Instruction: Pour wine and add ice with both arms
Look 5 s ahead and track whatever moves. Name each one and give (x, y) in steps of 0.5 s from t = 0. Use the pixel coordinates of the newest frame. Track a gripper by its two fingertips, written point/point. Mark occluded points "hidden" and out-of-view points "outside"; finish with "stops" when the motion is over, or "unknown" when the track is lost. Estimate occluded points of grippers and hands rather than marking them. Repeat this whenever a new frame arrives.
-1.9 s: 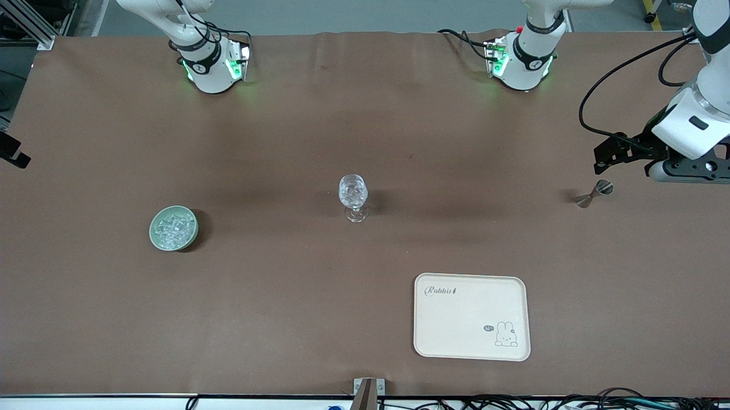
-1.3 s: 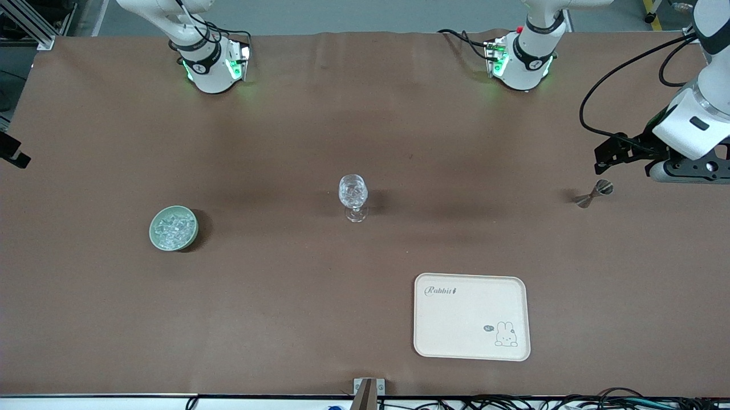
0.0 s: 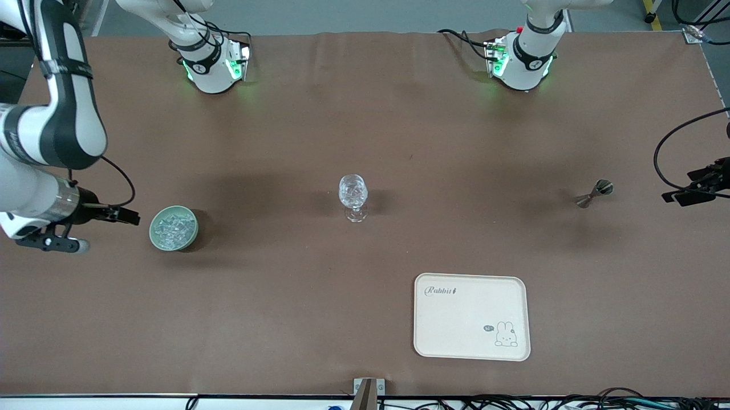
steel jigger: (594, 194) (594, 194) (594, 194) (594, 194) (594, 194) (594, 194) (594, 194) (594, 194) (596, 191) (615, 190) (616, 185)
robot's left gripper: (664, 198)/(687, 178) (644, 219)/(649, 193) (614, 222)/(616, 194) (599, 214)/(597, 186) (592, 206)/(587, 180) (594, 205)/(588, 183) (591, 203)/(585, 185) (588, 201)/(584, 190) (588, 198)/(586, 191) (607, 197)/(604, 190) (610, 192)/(607, 185)
robot's right gripper: (100, 215)/(134, 220) (132, 228)/(163, 233) (148, 228)/(174, 232) (161, 226)/(182, 230) (163, 226)/(184, 230) (164, 227)/(182, 230) (160, 227)/(177, 230) stops

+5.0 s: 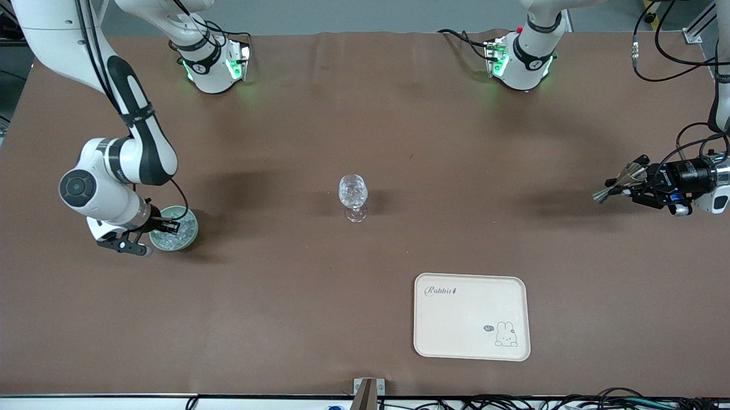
steel jigger: (616, 184) (585, 183) (537, 183) (492, 190) (453, 186) (414, 183) (387, 182) (375, 190) (371, 194) (375, 196) (379, 196)
clear ice cube: (173, 231) (153, 238) (121, 226) (76, 202) (56, 185) (35, 169) (25, 162) stops
robot's left gripper: (608, 191)/(606, 184) (576, 192)/(574, 183) (528, 190)/(528, 182) (481, 199)/(481, 190) (440, 199)/(441, 191) (410, 196)/(411, 188) (391, 193)/(393, 186) (380, 207)/(381, 199) (372, 203)/(374, 196) stops
robot's right gripper: (163, 228)/(172, 230) (144, 235)/(154, 237) (115, 221)/(126, 223) (70, 193)/(82, 197) (22, 156)/(36, 159) stops

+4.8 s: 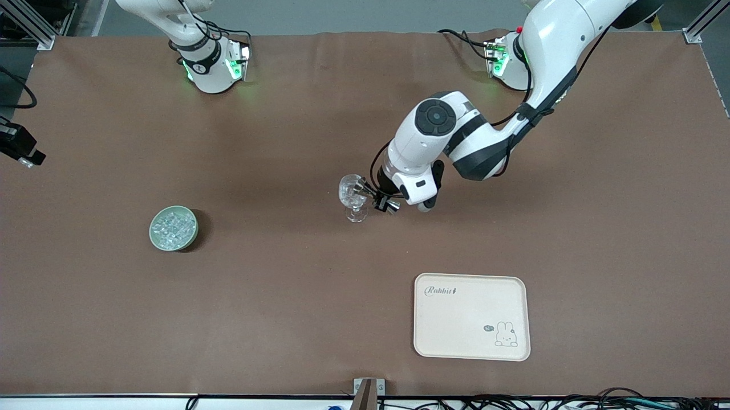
steel jigger: (379, 197) (380, 195) (383, 195) (382, 194) (382, 193) (386, 196) (407, 210) (446, 235) (482, 254) (483, 279) (477, 296)
clear ice cube: (27, 163) (27, 163) (27, 163) (27, 163) (27, 163) (27, 163) (37, 163) (102, 160) (201, 170) (285, 180) (335, 185)
robot's left gripper: (375, 203)/(377, 196) (376, 201)/(379, 194) (380, 201)/(383, 195) (379, 201)/(382, 195) (377, 199)/(380, 193) (382, 202)/(384, 195) (409, 218)/(411, 211) (451, 249)/(452, 241) (480, 264)/(480, 255) (473, 291)/(471, 282) (473, 307)/(471, 299)
robot's right gripper: (23, 155)/(38, 158) (23, 155)/(38, 158) (23, 155)/(38, 158) (23, 155)/(38, 158) (23, 155)/(38, 158) (23, 155)/(38, 158) (28, 156)/(42, 158) (97, 154)/(111, 156) (204, 162)/(216, 166) (291, 173)/(301, 179) (329, 177)/(339, 183)

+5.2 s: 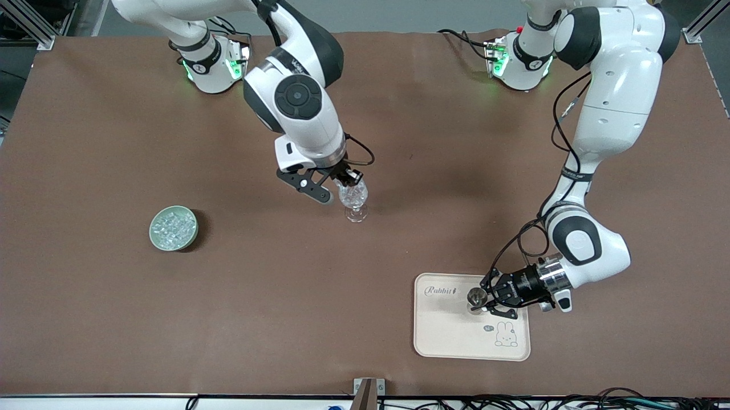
steel jigger: (476, 301) (477, 308) (478, 313) (479, 317) stops
robot's left gripper: (472, 309)/(469, 302) (473, 317)/(470, 310) (475, 326)/(470, 318) (477, 329)/(468, 313) (494, 334)/(476, 302) (526, 318)/(514, 285) (572, 296)/(570, 264) (591, 226)/(615, 206) (588, 167)/(626, 154) (577, 156)/(618, 146) (570, 168)/(613, 160)
robot's right gripper: (335, 176)/(345, 181) (341, 179)/(351, 184) (343, 182)/(352, 187) (340, 181)/(354, 189) (329, 180)/(359, 197) (230, 203)/(264, 225) (99, 220)/(141, 239) outside/(47, 183) outside/(31, 142) outside/(40, 147) outside/(42, 150)

